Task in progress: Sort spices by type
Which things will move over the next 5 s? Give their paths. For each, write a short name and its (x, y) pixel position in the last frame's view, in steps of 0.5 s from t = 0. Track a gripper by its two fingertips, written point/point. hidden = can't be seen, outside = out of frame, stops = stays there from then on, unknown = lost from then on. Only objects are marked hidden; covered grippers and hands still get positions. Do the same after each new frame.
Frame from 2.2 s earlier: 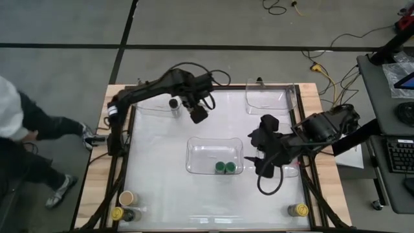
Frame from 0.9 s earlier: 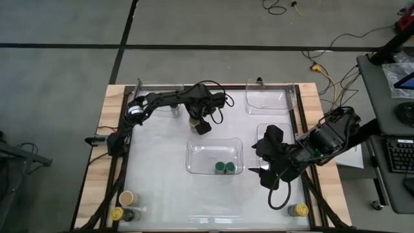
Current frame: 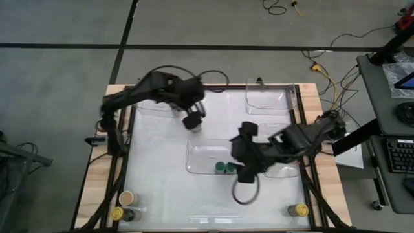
spice jar with tan lid: (195, 124) (195, 124) (195, 124) (195, 124) (195, 123) (197, 122) (198, 121) (213, 127) (238, 139) (262, 150) (271, 159)
robot's left gripper: (190, 102)/(196, 116) (161, 107)/(168, 122) (164, 105)/(173, 119) (153, 98)/(161, 112) (145, 94)/(153, 108) (145, 95)/(153, 109) (144, 92)/(153, 107) (146, 92)/(155, 106) (157, 96)/(165, 111) (167, 109)/(171, 124) (168, 111)/(172, 126)
robot's right gripper: (228, 161)/(229, 141) (212, 144)/(212, 126) (197, 129)/(196, 114) (192, 127)/(192, 113) (193, 127)/(193, 114) (194, 129)/(193, 119) (196, 125)/(195, 115) (206, 126)/(205, 114) (238, 151)/(237, 137) (266, 159)/(268, 147) (270, 162)/(272, 151)

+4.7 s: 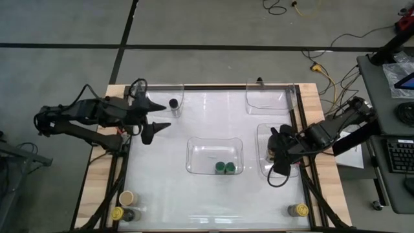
spice jar with tan lid: (272, 155) (270, 161) (267, 165) (268, 168) stops
robot's left gripper: (167, 109)/(171, 124) (164, 110)/(168, 124) (161, 108)/(165, 121) (162, 110)/(167, 123) (162, 110)/(167, 123) (162, 110)/(167, 123) (162, 110)/(167, 123) (172, 116)/(178, 126) (173, 143)/(176, 153) (144, 165)/(147, 176) (132, 178)/(133, 192)
robot's right gripper: (271, 159)/(273, 147) (268, 166)/(270, 154) (266, 168)/(267, 156) (267, 172)/(267, 161) (266, 173)/(267, 160) (267, 177)/(267, 161) (269, 175)/(268, 159) (267, 167)/(267, 149) (265, 161)/(267, 144) (255, 154)/(261, 138) (227, 151)/(232, 134)

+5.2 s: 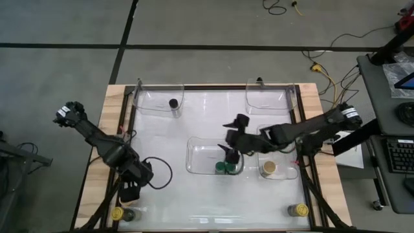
spice jar with tan lid: (129, 199) (129, 199) (129, 199) (129, 199) (129, 199) (129, 199) (131, 199) (131, 199) (131, 199) (140, 191) hidden
robot's left gripper: (130, 180)/(131, 195) (134, 183)/(135, 199) (123, 185)/(123, 203) (126, 185)/(123, 204) (129, 192)/(128, 209) (127, 188)/(125, 206) (128, 187)/(127, 207) (129, 187)/(129, 205) (131, 187)/(129, 202) (138, 185)/(136, 198) (169, 171)/(170, 183)
robot's right gripper: (218, 144)/(222, 127) (208, 140)/(214, 123) (204, 137)/(212, 122) (205, 137)/(213, 121) (204, 137)/(212, 121) (203, 135)/(211, 119) (203, 133)/(211, 118) (203, 133)/(211, 117) (203, 132)/(211, 117) (208, 130)/(216, 114) (239, 135)/(242, 117)

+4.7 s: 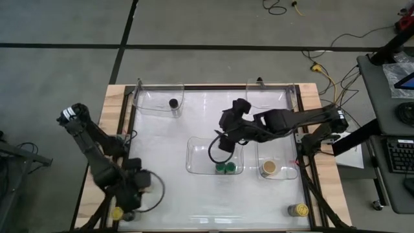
spice jar with tan lid: (144, 186) hidden hidden hidden hidden hidden (208, 190) (208, 190) hidden hidden hidden
robot's left gripper: (144, 179)/(144, 191) (182, 176)/(183, 189) (196, 182)/(199, 194) (198, 184)/(203, 196) (204, 182)/(210, 195) (204, 179)/(211, 196) (191, 170)/(195, 188) (172, 175)/(173, 193) (169, 178)/(169, 196) stops
robot's right gripper: (216, 130)/(223, 113) (251, 137)/(252, 118) (264, 134)/(265, 116) (256, 146)/(256, 128) (259, 157)/(257, 139) (257, 164)/(254, 145) (238, 180)/(236, 160) (214, 195)/(216, 176) (204, 198)/(207, 180) stops

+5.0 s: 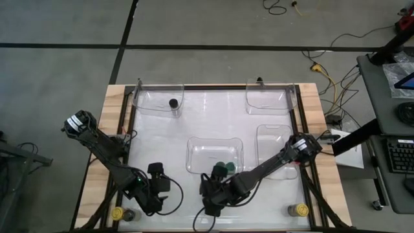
spice jar with tan lid: hidden hidden hidden hidden (235, 167) (243, 165) (268, 158) (287, 155) (291, 159) (288, 164) (284, 166)
robot's left gripper: (168, 179)/(167, 196) (168, 179)/(168, 197) (168, 179)/(168, 196) (176, 178)/(176, 196) (185, 173)/(186, 191) (190, 171)/(191, 188) (194, 176)/(193, 193) (199, 182)/(198, 199) (207, 191)/(207, 208) stops
robot's right gripper: (204, 198)/(208, 181) (205, 196)/(208, 179) (205, 193)/(207, 181) (214, 185)/(215, 173) (227, 177)/(228, 163) (246, 167)/(247, 153) (269, 163)/(269, 150) (293, 160)/(291, 147) (293, 166)/(290, 153) (288, 170)/(286, 157) (285, 172)/(284, 160)

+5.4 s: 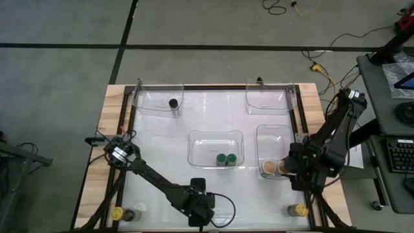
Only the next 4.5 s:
robot's left gripper: (205, 193)/(204, 210) (205, 192)/(204, 210) (205, 194)/(204, 211) (205, 193)/(204, 211) (205, 192)/(204, 209) (201, 187)/(199, 204) (184, 182)/(183, 199) (162, 183)/(160, 199) (138, 203)/(131, 222) (134, 208)/(127, 229)
robot's right gripper: (283, 175)/(282, 163) (282, 176)/(282, 164) (283, 176)/(283, 164) (282, 176)/(282, 164) (282, 179)/(281, 164) (285, 171)/(286, 154) (270, 156)/(274, 139) (234, 147)/(239, 130) (203, 150)/(209, 132) (190, 150)/(195, 132)

